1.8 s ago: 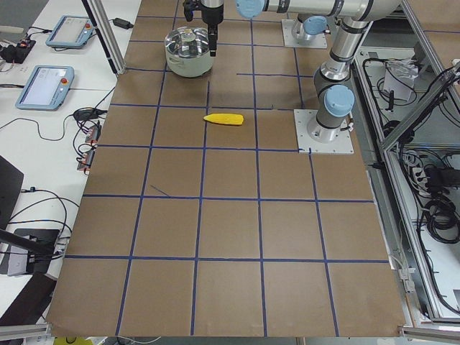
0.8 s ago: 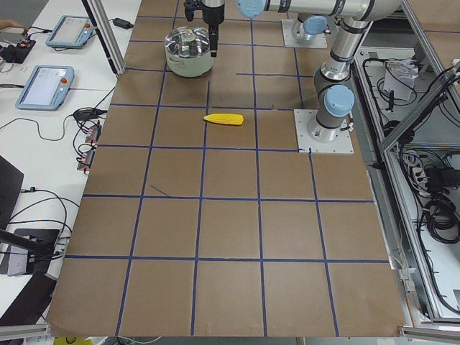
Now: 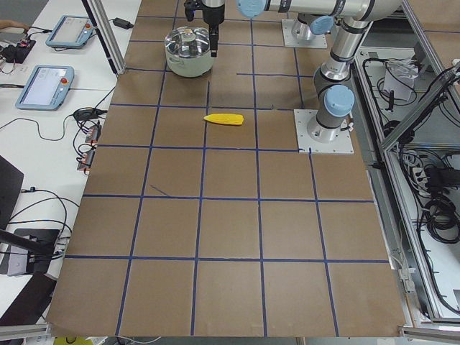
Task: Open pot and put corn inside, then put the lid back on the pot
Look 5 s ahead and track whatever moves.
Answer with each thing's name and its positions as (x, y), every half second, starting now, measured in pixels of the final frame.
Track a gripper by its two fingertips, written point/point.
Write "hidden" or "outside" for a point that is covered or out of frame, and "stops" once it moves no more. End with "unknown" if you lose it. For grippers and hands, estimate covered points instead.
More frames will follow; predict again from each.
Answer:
glass pot lid: (188, 42) (188, 42) (188, 42) (188, 42) (188, 41) (188, 40) (189, 36) (191, 30) (198, 20) (205, 10) (211, 1)
robot's left gripper: (214, 57)/(214, 43) (214, 57)/(214, 42) (215, 57)/(215, 42) (215, 57)/(215, 43) (215, 57)/(215, 43) (215, 57)/(215, 43) (215, 57)/(215, 42) (217, 59)/(217, 45) (225, 82)/(225, 66) (230, 107)/(229, 92) (231, 120)/(232, 105)
robot's right gripper: (198, 7)/outside (187, 25)/(191, 14) (184, 36)/(188, 25) (185, 38)/(188, 28) (185, 39)/(188, 31) (186, 37)/(188, 31) (188, 33)/(190, 27) (189, 21)/(191, 15) outside outside outside

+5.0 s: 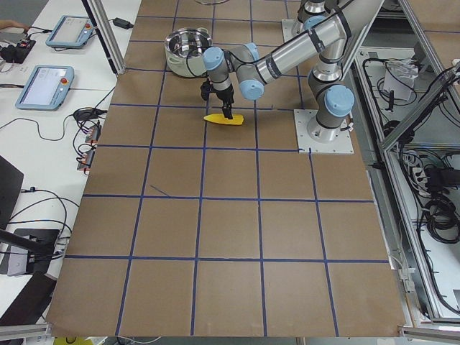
yellow corn cob: (224, 119) (220, 116) (216, 112) (212, 108) (202, 82) (191, 56) (185, 41) (185, 42) (186, 46) (190, 55) (190, 55)
robot's left gripper: (231, 119)/(232, 104) (231, 126)/(232, 112) (229, 123)/(230, 116) (219, 112)/(220, 108) (206, 88)/(207, 84) (196, 58)/(196, 53) (191, 44)/(190, 40) (190, 45)/(189, 41) (191, 49)/(190, 41) (188, 46)/(187, 33) (189, 53)/(191, 38)

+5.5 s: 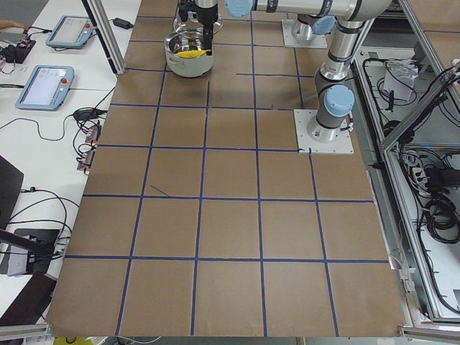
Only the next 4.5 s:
glass pot lid: (198, 24) (194, 32) (190, 38) (189, 40) stops
robot's right gripper: (196, 18)/(196, 12) (192, 29)/(192, 24) (189, 34)/(189, 28) (188, 36)/(188, 30) (187, 36)/(188, 31) (186, 36)/(186, 30) (184, 36)/(184, 28) (182, 14)/(184, 5) outside outside

